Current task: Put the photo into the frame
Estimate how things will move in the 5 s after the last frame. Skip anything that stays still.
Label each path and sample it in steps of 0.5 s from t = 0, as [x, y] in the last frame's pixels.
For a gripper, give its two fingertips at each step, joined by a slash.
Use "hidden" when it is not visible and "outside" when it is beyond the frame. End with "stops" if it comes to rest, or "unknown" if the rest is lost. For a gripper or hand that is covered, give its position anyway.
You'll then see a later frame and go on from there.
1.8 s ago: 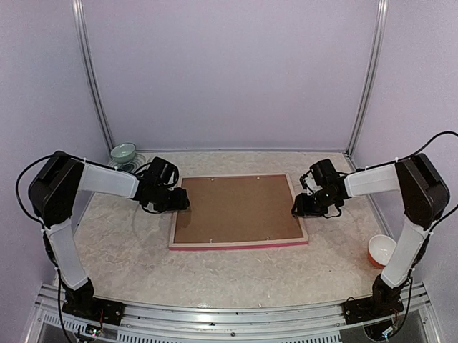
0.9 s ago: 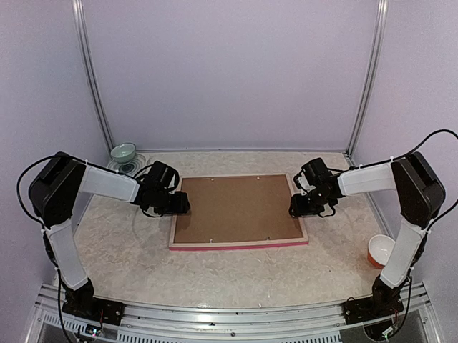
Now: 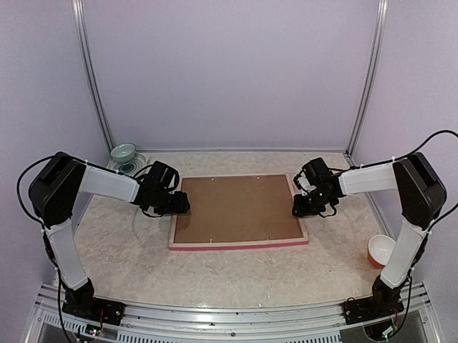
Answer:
robot's left gripper: [174, 208]/[189, 207] [174, 208]/[189, 207] [173, 203]/[189, 202] [171, 184]/[195, 182] [210, 193]/[231, 213] [239, 218]/[250, 247] [241, 237]/[246, 258] [242, 240]/[245, 251] [245, 243]/[246, 247] [244, 243]/[245, 247] [245, 237]/[246, 241]
robot's right gripper: [293, 214]/[299, 213] [294, 213]/[299, 213] [291, 215]/[309, 212] [292, 202]/[316, 199] [295, 203]/[320, 201] [304, 202]/[329, 202] [305, 202]/[329, 202] [305, 202]/[329, 202] [304, 201]/[328, 202] [304, 203]/[324, 208] [300, 217]/[315, 227]

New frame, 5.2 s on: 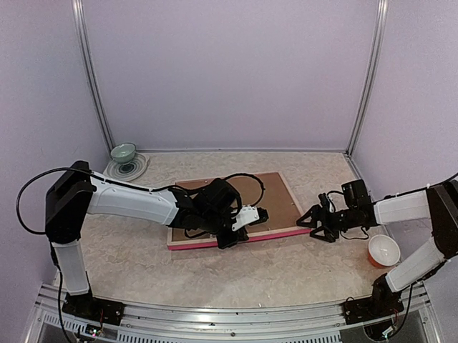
robot's left gripper: [245, 235]/[246, 238] [245, 234]/[246, 238] [246, 231]/[247, 235] [244, 234]/[245, 238] [244, 234]/[245, 237] [244, 233]/[245, 236] [245, 228]/[248, 237] [246, 215]/[256, 246] [241, 220]/[247, 244] [239, 224]/[241, 236] [241, 226]/[242, 233]
robot's right gripper: [298, 222]/[311, 234] [295, 217]/[301, 230] [297, 221]/[297, 231] [296, 227]/[295, 237] [296, 221]/[295, 233] [296, 217]/[295, 226] [297, 213]/[297, 217] [299, 212]/[298, 216] [299, 210]/[299, 214] [299, 209]/[299, 213] [299, 208]/[299, 220]

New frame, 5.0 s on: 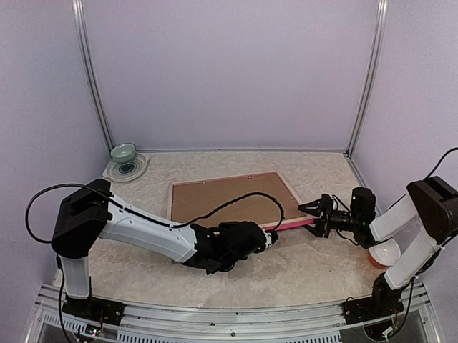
pink picture frame with photo: [233, 205] [236, 194] [240, 188] [236, 181] [219, 149] [193, 129] [196, 135] [206, 153] [208, 170] [208, 181] [205, 189]
robot's left gripper: [241, 227]/[242, 234] [243, 210]/[244, 217] [246, 189]/[248, 197] [245, 183]/[247, 191] [228, 141]/[233, 147] [189, 108]/[195, 110] [179, 104]/[185, 103] [180, 125]/[184, 121] [173, 146]/[177, 142] [170, 162]/[174, 158] [165, 174]/[168, 169]
robot's right gripper: [299, 207]/[299, 221] [303, 186]/[307, 207] [314, 164]/[325, 180] [320, 157]/[332, 169] [321, 158]/[334, 170] [320, 158]/[334, 170] [319, 159]/[333, 171] [317, 162]/[331, 175] [313, 170]/[326, 183] [309, 185]/[322, 197] [303, 190]/[315, 202]

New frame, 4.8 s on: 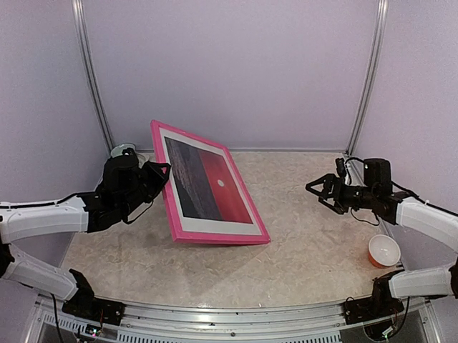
pink picture frame with photo: [205, 186] [204, 195] [203, 203] [205, 211] [216, 215] [230, 214] [238, 212] [235, 212] [233, 208] [232, 204] [232, 204]
robot's left gripper: [166, 171]/[169, 166] [161, 182]/[163, 177] [159, 199]/[162, 193] [161, 215]/[167, 202] [177, 231]/[185, 219] [198, 239]/[206, 227] [211, 240]/[224, 222] [204, 236]/[221, 220] [188, 213]/[210, 201] [151, 185]/[176, 175] [152, 193]/[176, 186]
robot's right gripper: [306, 187]/[319, 199] [284, 206]/[296, 215] [273, 221]/[286, 229] [269, 231]/[281, 238] [273, 238]/[290, 245] [280, 230]/[301, 236] [287, 224]/[307, 227] [293, 222]/[304, 224] [296, 210]/[307, 211] [291, 203]/[301, 202] [292, 201]/[306, 197]

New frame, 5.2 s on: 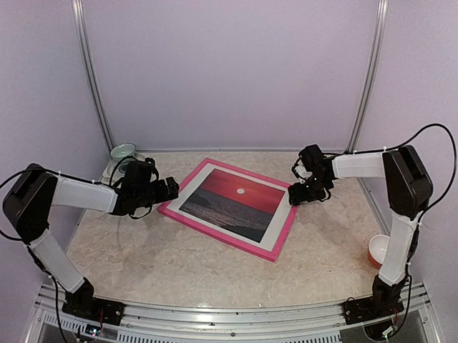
pink picture frame with photo: [232, 204] [232, 204] [233, 204] [238, 205] [243, 208] stops
robot's left gripper: [155, 193]/[177, 186] [161, 200]/[182, 193] [164, 201]/[185, 194] [167, 206]/[187, 198] [174, 225]/[194, 217] [173, 237]/[195, 229] [174, 238]/[195, 230] [159, 211]/[183, 204] [118, 175]/[142, 167] [103, 199]/[125, 192] [97, 200]/[120, 190]
robot's right gripper: [291, 202]/[309, 198] [285, 210]/[305, 211] [281, 205]/[299, 210] [284, 203]/[302, 209] [286, 200]/[306, 204] [283, 198]/[303, 204] [281, 191]/[301, 196] [291, 177]/[313, 180] [321, 173]/[346, 170] [343, 187]/[371, 185] [355, 187]/[379, 189]

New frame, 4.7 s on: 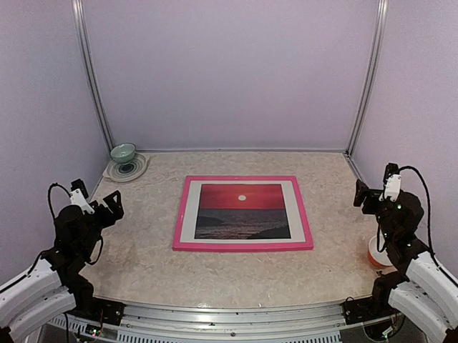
robot's left gripper: [97, 202]/[118, 193] [94, 196]/[117, 187] [83, 196]/[108, 190] [80, 195]/[102, 188] [71, 191]/[93, 181] [75, 202]/[98, 192] [83, 206]/[109, 200] [89, 200]/[115, 199] [94, 195]/[120, 202] [78, 194]/[104, 196] [81, 194]/[105, 197]
robot's right gripper: [357, 181]/[384, 184] [353, 185]/[377, 186] [355, 185]/[380, 184] [355, 184]/[379, 183] [360, 185]/[385, 184] [356, 193]/[380, 193] [355, 196]/[379, 194] [355, 196]/[379, 194] [355, 196]/[379, 195] [355, 196]/[379, 195] [351, 201]/[374, 200]

